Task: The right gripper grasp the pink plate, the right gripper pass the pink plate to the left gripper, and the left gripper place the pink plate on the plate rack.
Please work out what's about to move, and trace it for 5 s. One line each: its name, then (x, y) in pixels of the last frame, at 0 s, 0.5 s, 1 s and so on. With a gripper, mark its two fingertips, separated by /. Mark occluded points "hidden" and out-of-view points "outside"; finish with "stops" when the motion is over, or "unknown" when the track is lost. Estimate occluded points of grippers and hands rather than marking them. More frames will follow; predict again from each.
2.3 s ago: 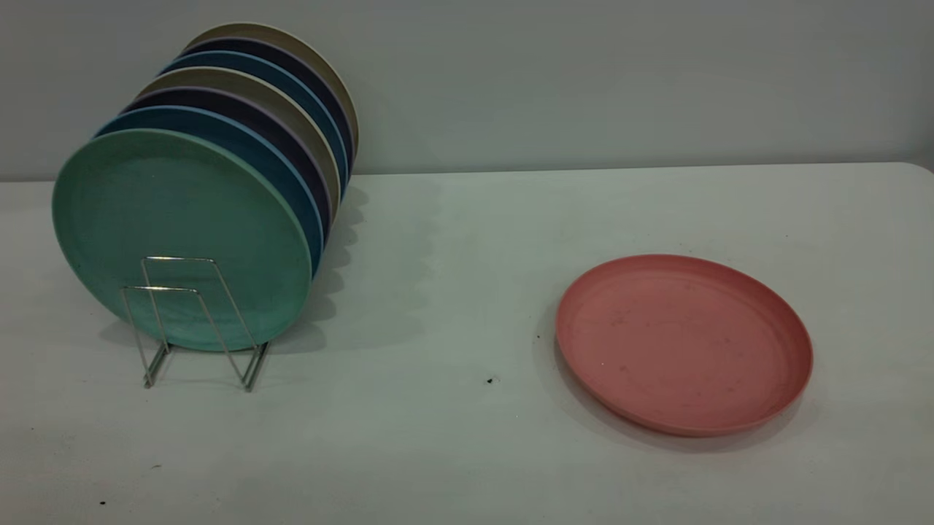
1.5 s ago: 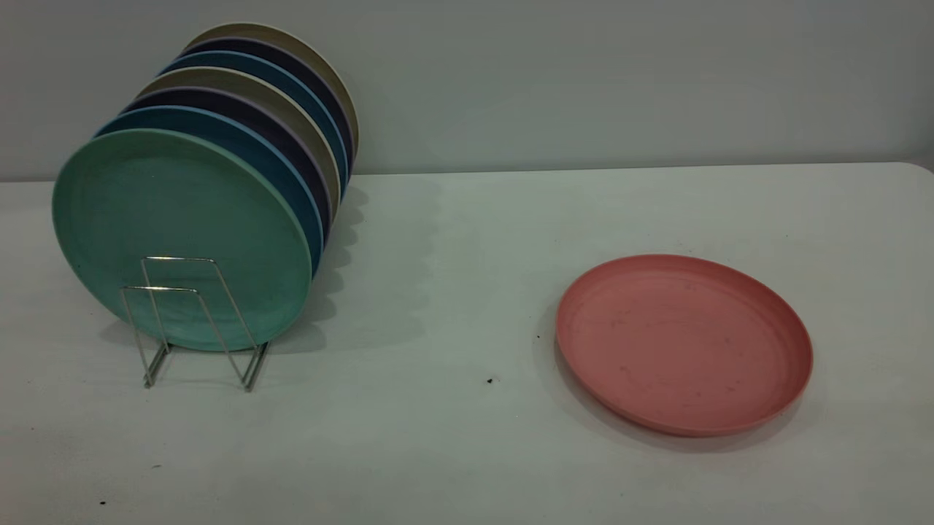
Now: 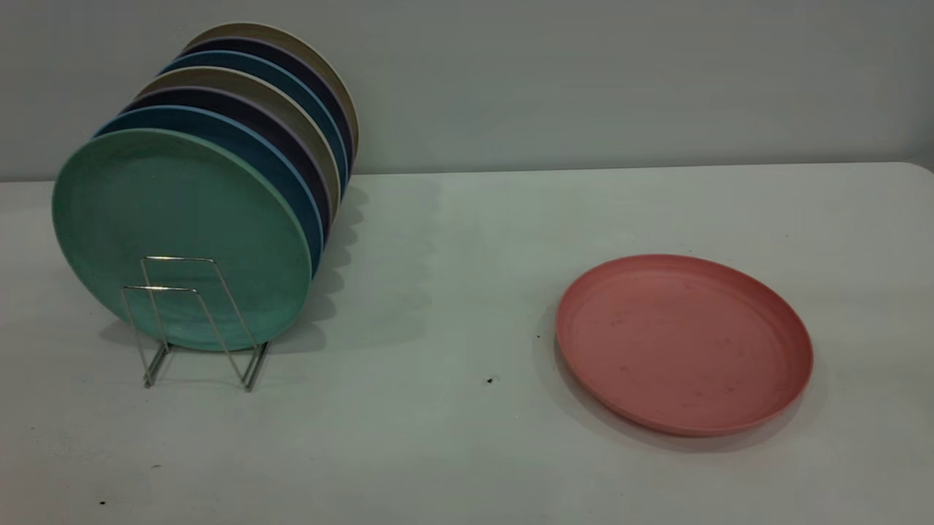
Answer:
pink plate: (683, 344) (683, 344) (683, 344) (683, 344) (683, 344) (671, 335) (618, 308) (558, 252) (539, 207) (537, 203) (528, 208)
left gripper: outside outside (410, 159)/(353, 163) (438, 207)/(381, 210) (463, 248)/(404, 250) (463, 242)/(404, 244) (469, 224)/(411, 228) (477, 205)/(418, 214) (477, 188)/(421, 193) (476, 173)/(425, 173) (468, 173)/(420, 171)
right gripper: outside outside (825, 265)/(887, 290) (810, 303)/(867, 331) (786, 343)/(828, 372) (763, 351)/(787, 368) (716, 330)/(731, 337) (657, 280)/(673, 289) (638, 249)/(654, 260) (635, 244)/(652, 256) (635, 197)/(653, 226)

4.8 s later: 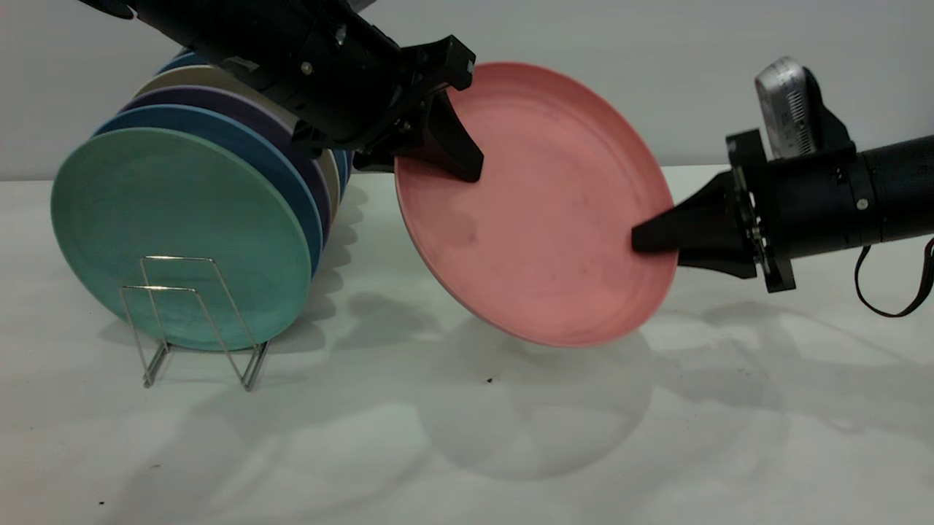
pink plate: (537, 204) (505, 210) (246, 112) (167, 113) (122, 134) (127, 149) (128, 163) (102, 166) (105, 169) (123, 207) (148, 264)
left gripper: (476, 172)/(425, 172) (449, 170)/(406, 165) (215, 36)/(184, 30) (154, 38)/(128, 31) (126, 67)/(103, 58) (134, 85)/(114, 75) (133, 99)/(114, 86) (98, 104)/(80, 89) (103, 106)/(86, 91) (111, 125)/(106, 100) (119, 150)/(133, 109)
right gripper: (633, 239)/(651, 252) (643, 134)/(660, 182) (777, 31)/(787, 28) (804, 20)/(807, 5) (810, 27)/(807, 8) (812, 28)/(807, 9) (814, 36)/(808, 17) stops

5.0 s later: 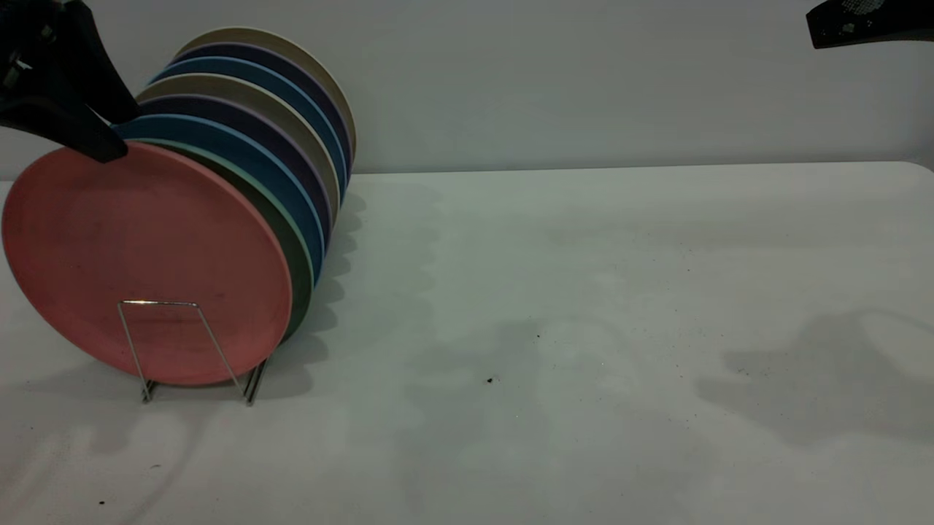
pink plate: (147, 262) (160, 281) stops
left gripper: (121, 153)/(134, 112) (100, 119)/(117, 69) outside outside outside outside outside outside outside outside outside

